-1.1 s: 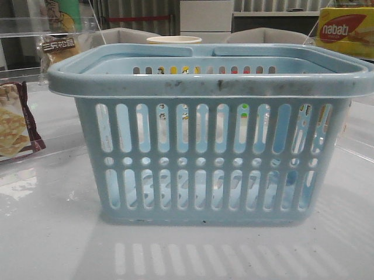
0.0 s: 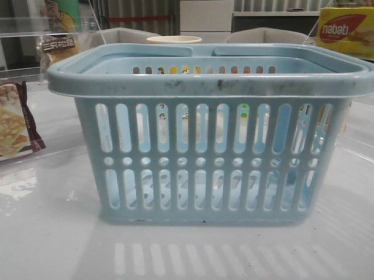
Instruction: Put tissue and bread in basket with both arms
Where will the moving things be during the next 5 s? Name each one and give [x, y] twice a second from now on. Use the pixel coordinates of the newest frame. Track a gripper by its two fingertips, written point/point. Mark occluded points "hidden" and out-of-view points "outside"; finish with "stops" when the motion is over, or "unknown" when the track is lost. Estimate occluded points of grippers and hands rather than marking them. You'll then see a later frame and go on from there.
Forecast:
black tissue pack: hidden hidden hidden hidden hidden hidden hidden hidden hidden [271, 17] [235, 81]
robot's right gripper: outside outside outside outside outside outside outside outside outside outside [234, 37]/[263, 39]

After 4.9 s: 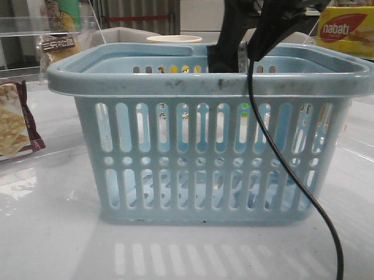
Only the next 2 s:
black tissue pack: [228, 62] [265, 172] stops
robot's left gripper: outside outside outside outside outside/[43, 22]
robot's right gripper: [233, 36]/[259, 39] outside outside outside outside

